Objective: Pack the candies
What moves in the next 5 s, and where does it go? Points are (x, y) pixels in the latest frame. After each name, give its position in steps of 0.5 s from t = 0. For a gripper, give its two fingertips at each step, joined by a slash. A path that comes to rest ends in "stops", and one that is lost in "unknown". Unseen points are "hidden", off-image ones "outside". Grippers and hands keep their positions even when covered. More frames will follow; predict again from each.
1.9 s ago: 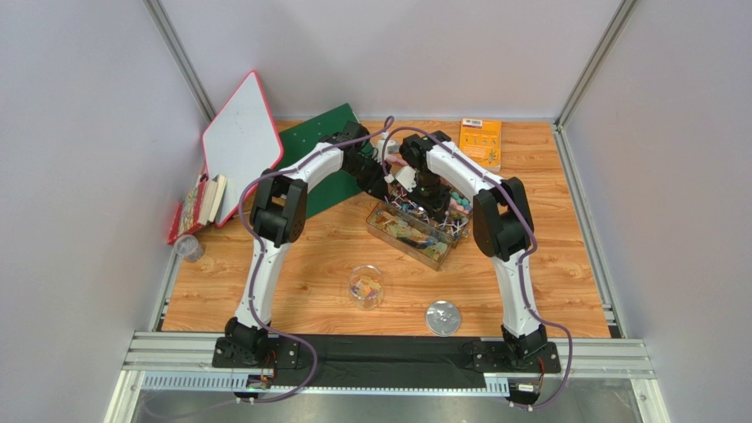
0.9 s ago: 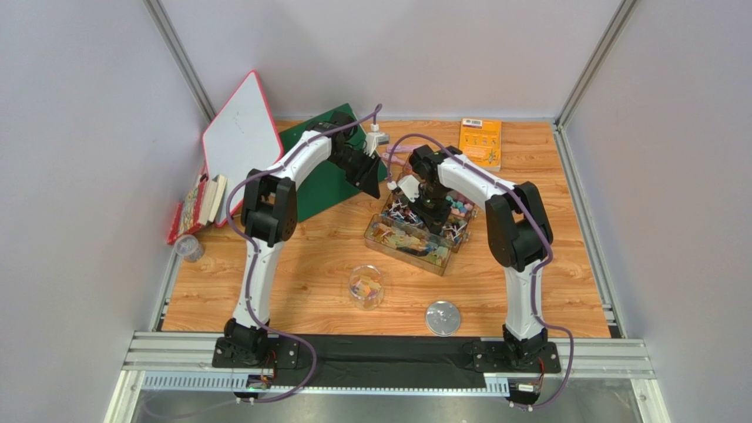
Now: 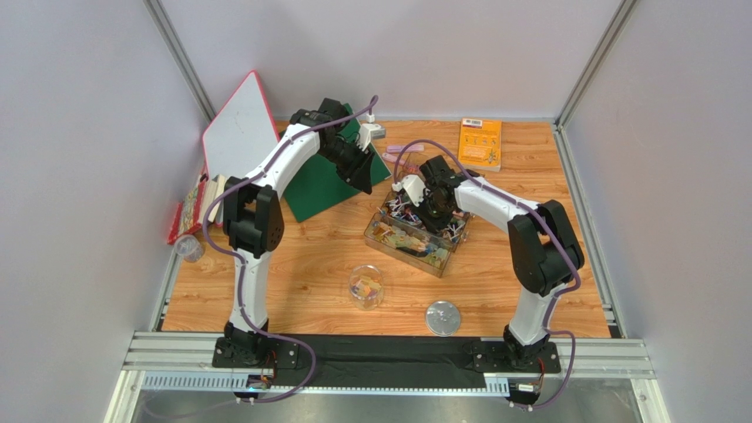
metal scoop: (415, 217) (414, 217) (418, 217) (422, 219) (417, 234) (404, 260) (398, 276) (392, 271) (384, 264) (389, 260) (412, 227)
robot's left gripper: (368, 188)/(372, 193) (366, 188)/(369, 192) (362, 188)/(365, 193) (356, 183)/(361, 189) (334, 191)/(340, 199) (328, 205)/(334, 212) (329, 202)/(335, 210) (330, 202)/(337, 210) (332, 201)/(340, 210) (334, 198)/(341, 206) (355, 181)/(361, 183)
robot's right gripper: (431, 231)/(432, 230) (430, 229)/(431, 228) (432, 231)/(433, 229) (442, 227)/(443, 226) (446, 244)/(446, 242) (433, 255)/(432, 252) (429, 258)/(428, 256) (429, 254)/(428, 252) (424, 244)/(423, 241) (430, 242)/(429, 240) (450, 232)/(451, 229)

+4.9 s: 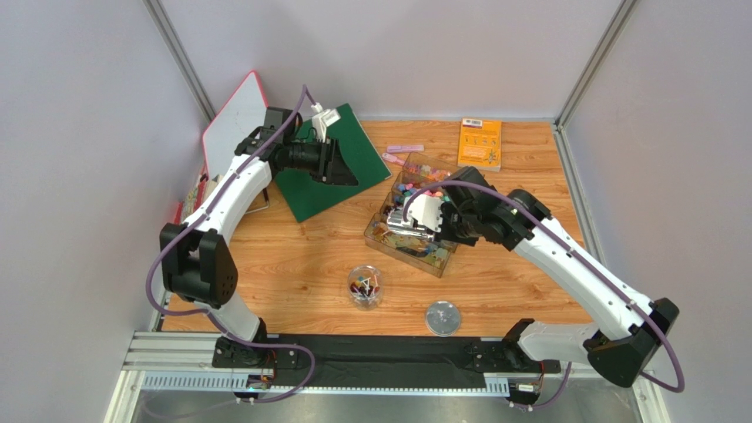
metal scoop: (414, 228) (397, 215) (392, 198) (390, 194) (394, 200) (395, 201) (395, 200) (395, 199) (425, 186) (454, 196) (472, 201)
robot's left gripper: (353, 181)/(359, 183) (368, 187)/(371, 185) (368, 190)/(370, 188) (370, 187)/(370, 187) (371, 194)/(371, 194) (371, 194)/(371, 194) (371, 194)/(371, 194) (371, 194)/(371, 194) (364, 183)/(367, 184) (359, 188)/(363, 190) (359, 189)/(363, 191)
robot's right gripper: (452, 232)/(452, 229) (432, 224)/(432, 221) (423, 208)/(424, 205) (420, 207)/(421, 204) (433, 221)/(441, 206) (421, 216)/(425, 206) (416, 213)/(418, 207) (417, 208)/(418, 205) (445, 194)/(447, 191) (471, 199)/(473, 196) (487, 201)/(489, 199)

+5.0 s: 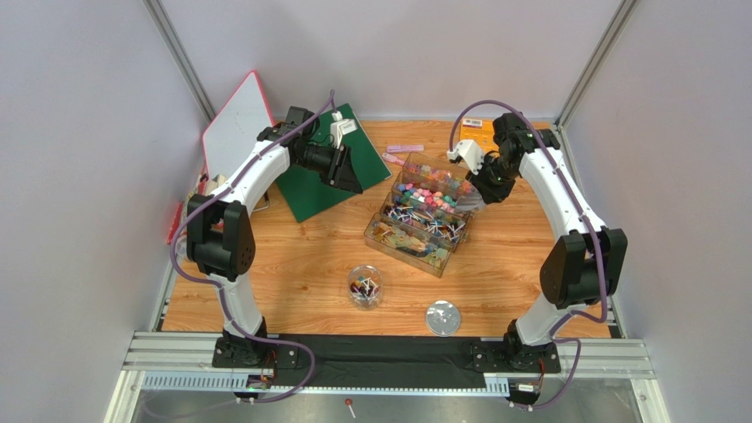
metal scoop: (472, 201) (468, 198) (464, 197) (459, 199) (452, 200) (449, 202) (450, 203) (452, 204) (451, 203) (448, 202) (442, 202)
robot's right gripper: (487, 201)/(489, 199) (484, 196)/(485, 194) (476, 190)/(477, 188) (481, 203)/(482, 200) (473, 206)/(474, 204) (470, 209)/(471, 207) (470, 212)/(471, 209) (470, 213)/(471, 211) (469, 210)/(471, 208) (469, 209)/(470, 206) (463, 211)/(464, 208)

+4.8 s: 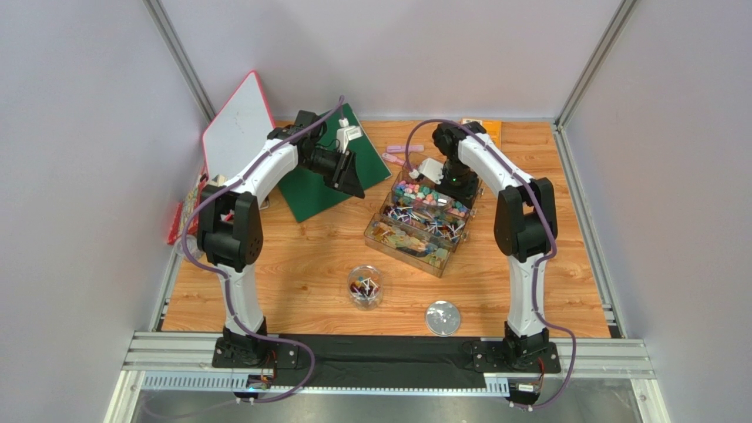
metal scoop: (447, 201) (436, 203) (429, 203) (426, 202) (423, 201) (421, 200) (418, 199) (415, 204) (415, 212) (418, 221) (421, 226)
robot's left gripper: (361, 195)/(365, 196) (361, 195)/(365, 197) (362, 196)/(366, 198) (361, 197)/(364, 199) (357, 201)/(360, 204) (351, 201)/(354, 205) (347, 201)/(350, 205) (340, 196)/(344, 200) (339, 194)/(343, 199) (341, 194)/(344, 199) (344, 197)/(348, 201)
robot's right gripper: (470, 209)/(471, 207) (449, 218)/(450, 215) (446, 217)/(447, 215) (443, 217)/(444, 215) (444, 216)/(445, 214) (444, 212)/(445, 210) (441, 209)/(442, 207) (439, 195)/(440, 192) (438, 212)/(439, 210) (440, 222)/(441, 220) (446, 234)/(447, 230)

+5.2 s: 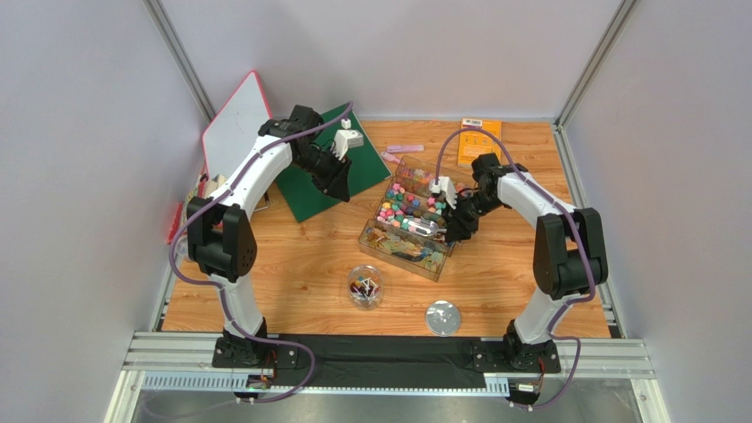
metal scoop: (422, 228) (423, 227) (424, 226) (429, 212) (435, 220) (435, 222) (423, 222) (415, 221) (411, 222) (405, 220) (405, 220)
robot's left gripper: (346, 196)/(350, 200) (348, 196)/(351, 200) (349, 195)/(352, 199) (351, 193)/(355, 197) (353, 192)/(356, 195) (356, 204)/(356, 205) (358, 216)/(359, 216) (367, 221)/(367, 221) (371, 219)/(371, 219) (373, 224)/(373, 224) (363, 203)/(363, 203)
robot's right gripper: (446, 241)/(447, 234) (447, 239)/(447, 236) (449, 233)/(449, 233) (455, 217)/(455, 216) (459, 222)/(460, 221) (457, 220)/(457, 220) (445, 222)/(445, 221) (438, 224)/(438, 223) (435, 233)/(435, 233) (425, 229)/(425, 228) (426, 230)/(426, 230)

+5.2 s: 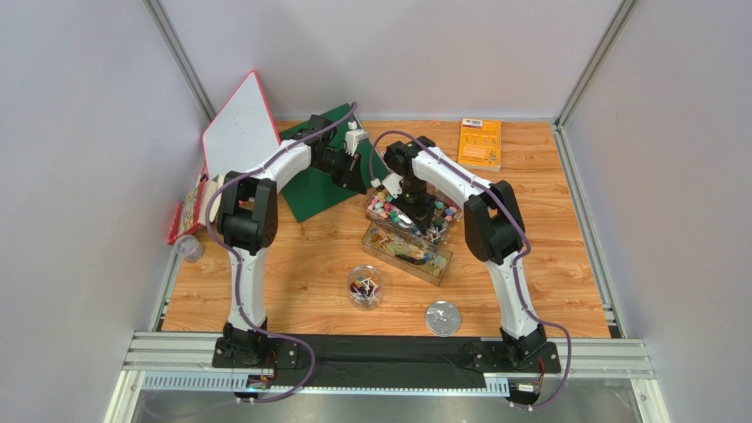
metal scoop: (405, 220) (405, 219) (402, 217) (402, 217) (408, 216) (410, 215) (412, 212) (416, 209) (412, 220) (396, 249) (391, 263)
robot's left gripper: (367, 193)/(367, 193) (371, 206)/(371, 206) (374, 208)/(374, 208) (374, 209)/(374, 209) (379, 213)/(379, 213) (375, 213)/(376, 214) (362, 201)/(365, 203) (354, 197)/(357, 199) (336, 190)/(344, 198) (320, 191)/(339, 208) (314, 185)/(336, 201)
robot's right gripper: (426, 231)/(426, 230) (425, 230)/(425, 230) (421, 231)/(422, 231) (423, 230)/(423, 230) (433, 224)/(433, 223) (433, 227)/(434, 227) (433, 223)/(434, 223) (436, 218)/(437, 217) (439, 225)/(439, 224) (429, 251)/(429, 251) (430, 255)/(430, 255)

